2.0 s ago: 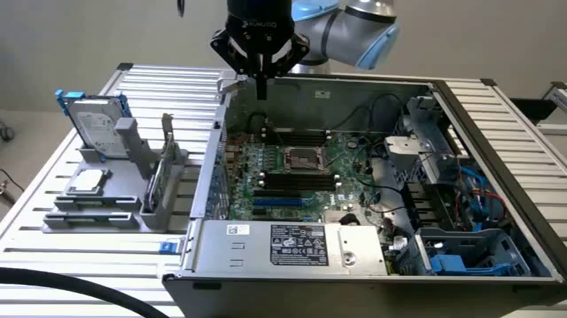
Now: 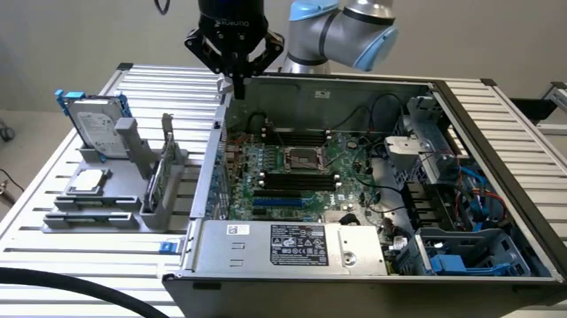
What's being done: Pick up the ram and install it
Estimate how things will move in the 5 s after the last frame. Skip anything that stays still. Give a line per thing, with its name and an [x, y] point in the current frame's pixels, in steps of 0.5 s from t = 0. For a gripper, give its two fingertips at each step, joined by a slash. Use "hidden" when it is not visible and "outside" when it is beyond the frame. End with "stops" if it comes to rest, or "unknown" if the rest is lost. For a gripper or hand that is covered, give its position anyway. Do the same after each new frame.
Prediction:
gripper: [241, 94]/[241, 94] [226, 94]/[225, 94] [210, 95]/[210, 95] [196, 97]/[195, 97] [181, 99]/[181, 99] [167, 102]/[166, 102] [152, 105]/[152, 105] [138, 108]/[138, 108] [125, 111]/[124, 111] [111, 114]/[111, 114] [98, 117]/[97, 117]

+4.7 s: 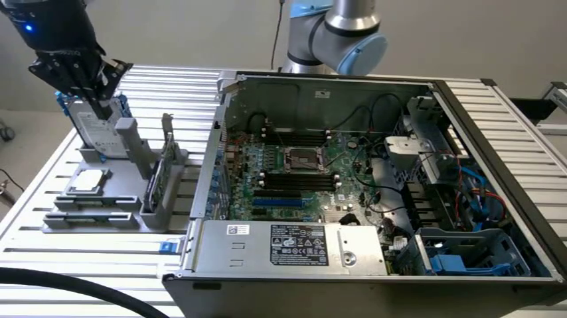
gripper: [106, 115]/[105, 115] [92, 118]/[92, 118] [86, 120]/[86, 120] [83, 123]/[83, 123] [80, 127]/[80, 127] [74, 138]/[74, 138] [70, 151]/[69, 151] [70, 157]/[69, 157] stops

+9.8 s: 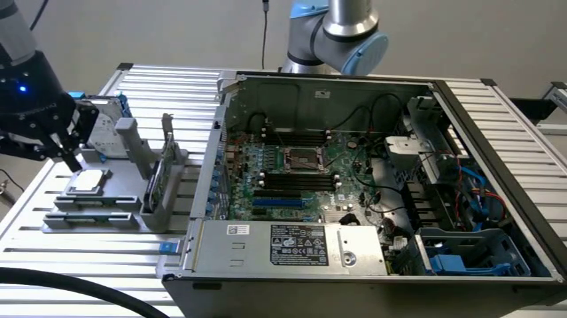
gripper: [75, 168]/[74, 168] [76, 168]/[75, 169] [76, 169]/[76, 169] [78, 170]/[77, 170] [79, 171]/[78, 171] [80, 172]/[79, 172] [81, 173]/[81, 173] [82, 175]/[82, 176] [82, 179]/[81, 179] [80, 184]/[80, 184] [79, 189]/[79, 189]

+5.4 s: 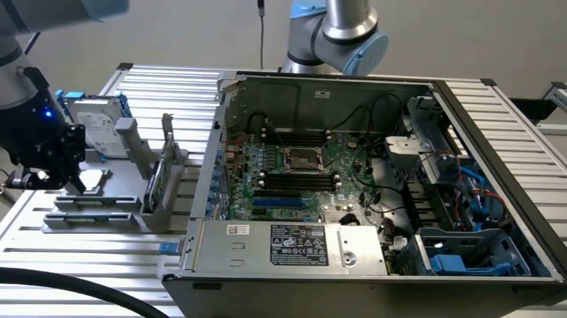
gripper: [78, 191]/[77, 192] [78, 189]/[71, 199] [79, 193]/[70, 206] [80, 198]/[72, 212] [81, 202]/[74, 216] [83, 205]/[76, 219] [85, 207]/[79, 221] [88, 208]/[82, 222] [90, 209]/[84, 223] stops

